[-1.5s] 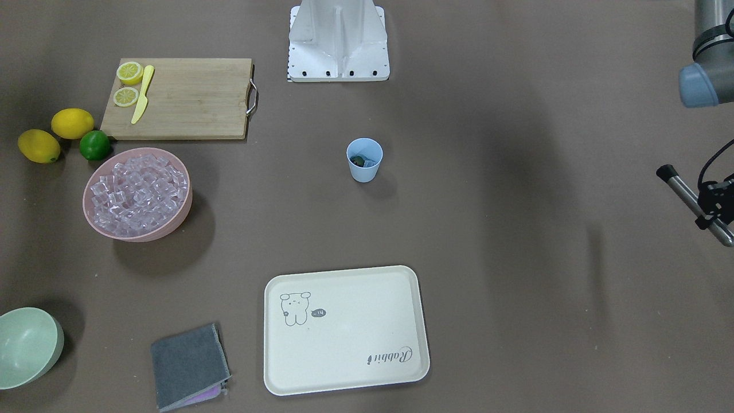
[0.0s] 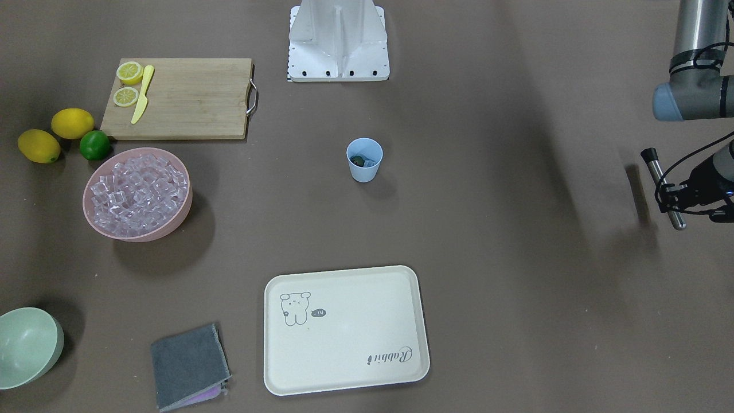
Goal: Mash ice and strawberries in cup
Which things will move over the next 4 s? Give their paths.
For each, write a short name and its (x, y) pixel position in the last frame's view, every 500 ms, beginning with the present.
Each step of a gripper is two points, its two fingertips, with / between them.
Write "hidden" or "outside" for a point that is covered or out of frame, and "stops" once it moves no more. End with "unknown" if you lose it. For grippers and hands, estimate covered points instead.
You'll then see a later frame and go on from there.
robot's left gripper: (673, 209)/(661, 209) (672, 210)/(659, 210) (695, 211)/(657, 211) outside/(722, 233) outside outside outside outside outside

